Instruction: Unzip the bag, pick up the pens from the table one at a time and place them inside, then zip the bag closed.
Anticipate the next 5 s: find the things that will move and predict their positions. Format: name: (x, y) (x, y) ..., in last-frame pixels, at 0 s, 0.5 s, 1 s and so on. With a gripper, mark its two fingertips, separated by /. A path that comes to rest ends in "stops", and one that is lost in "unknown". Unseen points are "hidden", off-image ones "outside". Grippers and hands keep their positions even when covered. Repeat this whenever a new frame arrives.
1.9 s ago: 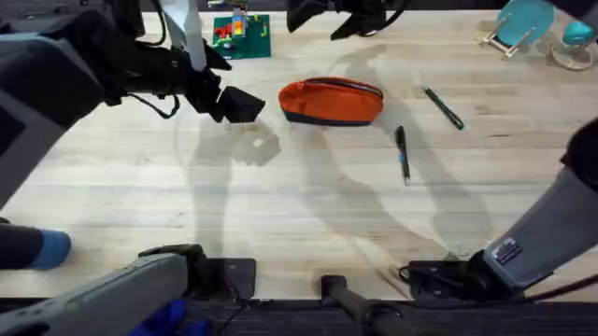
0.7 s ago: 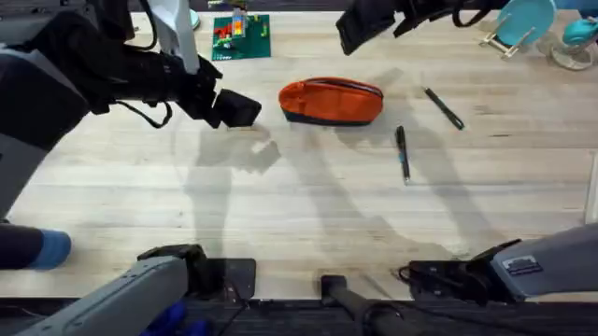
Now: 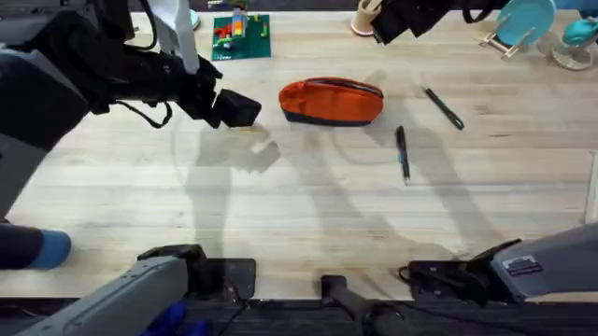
robot's right gripper: (378, 35)/(379, 34) (376, 39)/(376, 39) (365, 57)/(365, 56) (356, 75)/(356, 75) (354, 81)/(354, 81) (349, 96)/(349, 95) (347, 97)/(348, 95) (340, 112)/(352, 82) (340, 112)/(352, 82) (340, 112)/(353, 83) (365, 74)/(389, 38)

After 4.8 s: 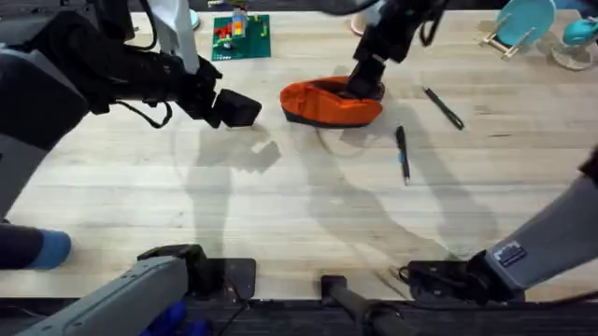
black pen with green accents: (444, 108) (444, 108) (444, 108) (444, 108) (444, 108) (444, 108) (444, 108) (445, 108) (446, 108) (446, 94) (439, 59)
robot's right gripper: (349, 92)/(365, 56) (416, 52)/(454, 26) (468, 52)/(515, 35) (466, 58)/(510, 43) (452, 70)/(492, 58) (436, 96)/(472, 86) (430, 112)/(464, 102) (437, 110)/(452, 105) (444, 106)/(445, 106) (445, 101)/(445, 101) (437, 58)/(437, 58)

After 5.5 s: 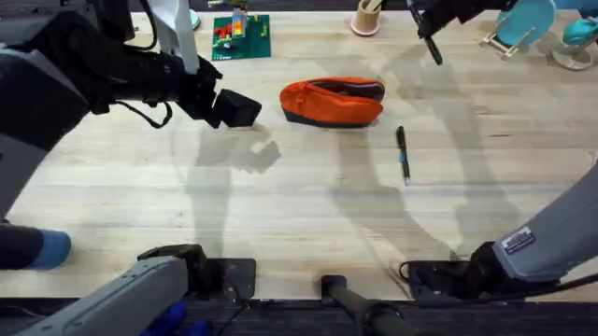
black pen with green accents: (424, 34) (400, 46) (370, 58) (365, 65) (361, 75) (355, 85) (347, 89) (343, 91) (341, 94) stops
robot's right gripper: (423, 32)/(423, 32) (400, 47)/(400, 47) (368, 59)/(368, 59) (368, 65)/(368, 65) (363, 77)/(363, 76) (359, 89)/(359, 89) (355, 92)/(355, 92) (349, 92)/(349, 92) (349, 106)/(346, 80) (349, 111)/(345, 75) (349, 92)/(357, 55)

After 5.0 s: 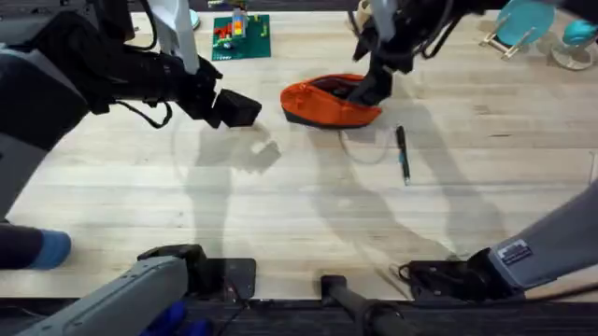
black pen with blue accents: (403, 155) (403, 155) (403, 155) (403, 155) (403, 155) (403, 155) (403, 155) (406, 155) (408, 147) (415, 95) (406, 44)
robot's right gripper: (348, 96)/(354, 59) (380, 85)/(416, 63) (383, 89)/(428, 81) (384, 104)/(430, 101) (381, 135)/(424, 135) (382, 137)/(423, 142) (382, 151)/(421, 157) (405, 155)/(407, 155) (406, 156)/(406, 156) (416, 94)/(416, 94) (405, 43)/(405, 43)

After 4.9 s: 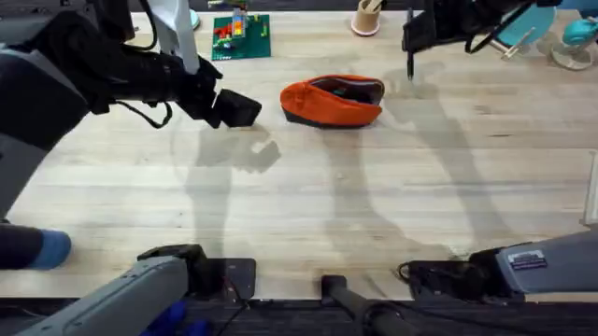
black pen with blue accents: (410, 45) (376, 40) (363, 42) (355, 64) (346, 85) (342, 96) stops
robot's right gripper: (409, 46)/(409, 46) (377, 42)/(377, 41) (366, 45)/(366, 45) (353, 74)/(353, 74) (345, 93)/(345, 93) (343, 101)/(343, 98) (346, 118)/(340, 83) (338, 95)/(338, 59) (342, 28)/outside (358, 50)/(393, 47) (351, 54)/(397, 52)

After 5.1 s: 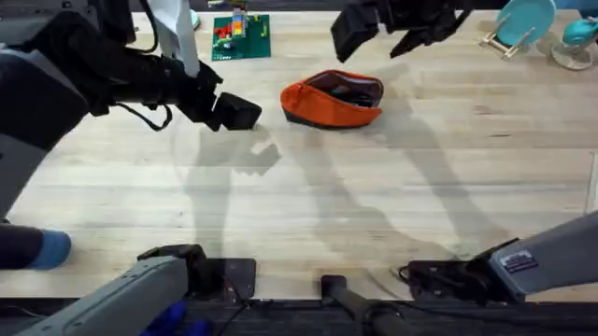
robot's left gripper: (224, 81)/(257, 106) (223, 79)/(257, 105) (229, 75)/(259, 108) (222, 67)/(246, 106) (218, 82)/(237, 117) stops
robot's right gripper: (345, 55)/(391, 52) (338, 54)/(384, 53) (328, 51)/(375, 61) (287, 55)/(340, 64) (261, 71)/(320, 87) (265, 63)/(323, 83) (261, 80)/(314, 97) (258, 87)/(306, 101) (259, 79)/(305, 94) (268, 84)/(310, 98) (276, 86)/(311, 98)

